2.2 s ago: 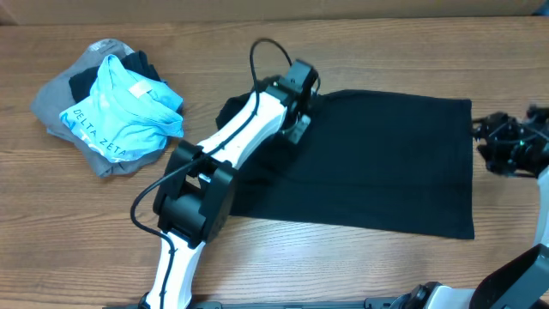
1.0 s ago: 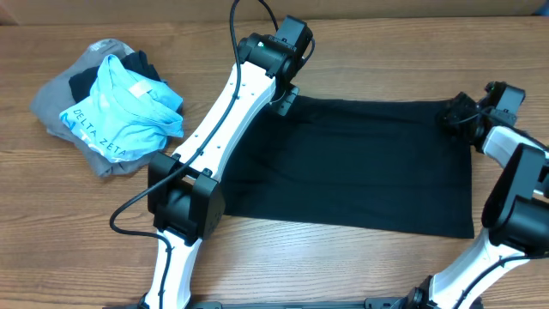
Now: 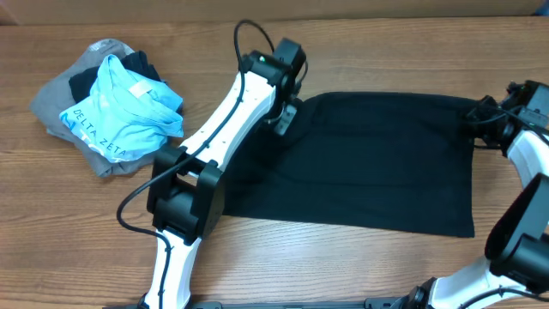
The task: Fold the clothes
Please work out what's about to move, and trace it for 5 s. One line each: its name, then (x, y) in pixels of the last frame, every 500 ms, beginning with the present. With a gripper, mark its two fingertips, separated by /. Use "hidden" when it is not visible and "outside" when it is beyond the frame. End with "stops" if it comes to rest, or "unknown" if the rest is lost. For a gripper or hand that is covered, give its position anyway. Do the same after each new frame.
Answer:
black shirt: (347, 160) (347, 161) (346, 164) (338, 171) (335, 175) (332, 179) stops
robot's left gripper: (259, 123)/(276, 131) (270, 138)/(286, 144) (265, 124)/(265, 124) (240, 124)/(240, 124) (234, 161)/(234, 161) (215, 163)/(250, 175) (218, 143)/(258, 151) (244, 181)/(244, 181) (241, 184)/(250, 185) (230, 177)/(256, 180) (226, 176)/(251, 180)
robot's right gripper: (468, 113)/(469, 114) (472, 118)/(472, 119) (474, 117)/(474, 117) (466, 150)/(467, 151) (468, 174)/(469, 176) (460, 170)/(479, 191) (481, 168)/(495, 194) (472, 167)/(488, 194) (472, 167)/(488, 194) (459, 172)/(479, 199) (451, 176)/(471, 203)

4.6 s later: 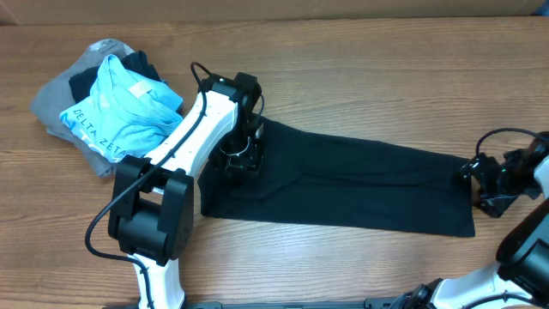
black shirt: (328, 180) (328, 180) (328, 180) (330, 182) (329, 182) (325, 181) (322, 181) (327, 176) (323, 173) (315, 173) (329, 175)
robot's left gripper: (229, 173)/(255, 177) (236, 182)/(249, 183) (252, 183)/(253, 183) (255, 192)/(263, 194) (233, 175)/(250, 178) (228, 171)/(249, 174) (225, 170)/(245, 173) (207, 171)/(230, 172) (198, 144)/(229, 146) (195, 147)/(227, 149) (197, 141)/(227, 144)
robot's right gripper: (453, 176)/(473, 203) (451, 175)/(471, 203) (451, 173)/(470, 200) (451, 173)/(469, 200) (452, 172)/(472, 200) (454, 161)/(475, 188) (449, 181)/(449, 182) (464, 159)/(464, 159) (398, 156)/(399, 156) (391, 153)/(392, 153) (479, 139)/(503, 168)

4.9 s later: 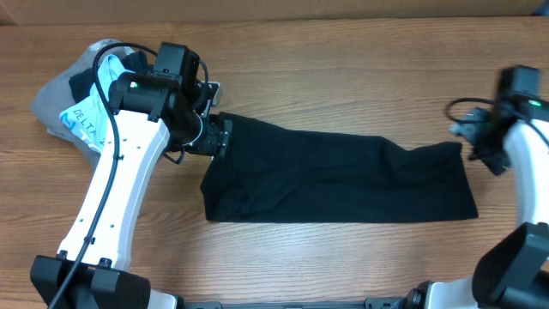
black shirt: (329, 175) (329, 176) (328, 175) (323, 174) (318, 173) (318, 173) (318, 173) (316, 173) (314, 173) (313, 172) (302, 168)
robot's left gripper: (195, 144)/(228, 146) (225, 157)/(241, 159) (235, 176)/(238, 176) (222, 170)/(226, 170) (221, 170)/(225, 170) (221, 170)/(225, 170) (220, 171)/(224, 171) (213, 173)/(232, 171) (208, 170)/(229, 168) (201, 141)/(220, 141) (175, 125)/(205, 126)
robot's right gripper: (465, 136)/(491, 162) (478, 134)/(503, 162) (448, 149)/(466, 166) (448, 156)/(452, 161) (432, 154)/(447, 169) (439, 172)/(439, 172) (462, 174)/(488, 199) (447, 167)/(476, 194) (431, 177)/(438, 183) (440, 176)/(441, 176) (389, 149)/(389, 149)

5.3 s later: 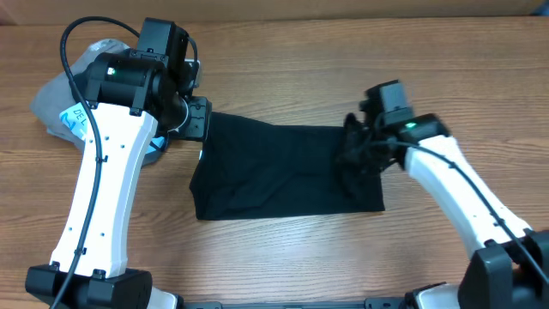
black shirt: (282, 169) (279, 169) (277, 170) (276, 170) (276, 170) (276, 169) (276, 169) (277, 169) (276, 170) (250, 167) (270, 169)
robot's left gripper: (173, 129)/(202, 130) (172, 130)/(202, 132) (172, 130)/(203, 131) (164, 133)/(211, 135) (176, 181)/(217, 177) (177, 185)/(215, 178) (187, 186)/(222, 179) (200, 170)/(232, 165) (234, 179)/(234, 179) (207, 152)/(207, 152) (276, 151)/(281, 153)
robot's right gripper: (344, 151)/(344, 151) (321, 152)/(322, 152) (300, 159)/(308, 161) (303, 153)/(316, 158) (333, 167)/(333, 167) (287, 187)/(287, 187) (315, 158)/(316, 158) (333, 172)/(334, 173) (334, 172)/(334, 172) (351, 165)/(352, 165) (372, 165)/(373, 166)

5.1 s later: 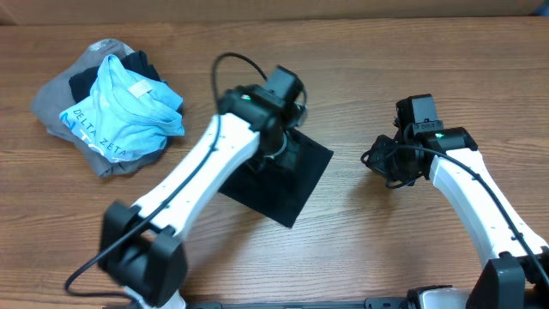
black shirt: (276, 170) (280, 171) (275, 170) (275, 170) (275, 170) (275, 170) (275, 170) (275, 170) (283, 169) (297, 168) (310, 167)
robot's left gripper: (282, 159)/(287, 160) (298, 177)/(312, 181) (240, 134)/(270, 138) (234, 141)/(259, 142) (269, 138)/(269, 138) (232, 124)/(261, 127) (229, 141)/(248, 138) (235, 142)/(246, 140) (242, 143)/(242, 143) (291, 124)/(292, 124) (300, 140)/(317, 145)
robot's right gripper: (372, 166)/(373, 166) (372, 165)/(373, 166) (364, 161)/(368, 163) (364, 163)/(367, 164) (365, 163)/(369, 164) (367, 163)/(371, 165) (367, 164)/(372, 166) (367, 164)/(372, 166) (367, 164)/(372, 166) (374, 164)/(379, 166) (379, 164)/(391, 171)

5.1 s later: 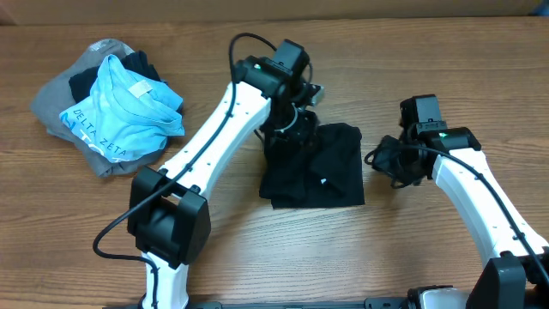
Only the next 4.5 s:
black shirt: (313, 167) (313, 167) (316, 171) (321, 176) (321, 177) (332, 177) (354, 177) (356, 177) (364, 180) (358, 179)
robot's left gripper: (290, 137)/(309, 142) (260, 138)/(280, 141) (267, 160)/(283, 162) (267, 161)/(283, 163) (285, 162)/(291, 162) (265, 145)/(283, 144) (275, 135)/(301, 140) (301, 166)/(326, 171) (328, 181)/(346, 184) (342, 186)/(343, 187)
robot's right gripper: (369, 161)/(382, 167) (312, 162)/(332, 165) (351, 190)/(351, 191) (400, 186)/(417, 195) (347, 173)/(364, 179) (333, 210)/(333, 211) (388, 163)/(390, 164) (384, 175)/(388, 177) (376, 202)/(380, 204) (374, 203)/(377, 205)

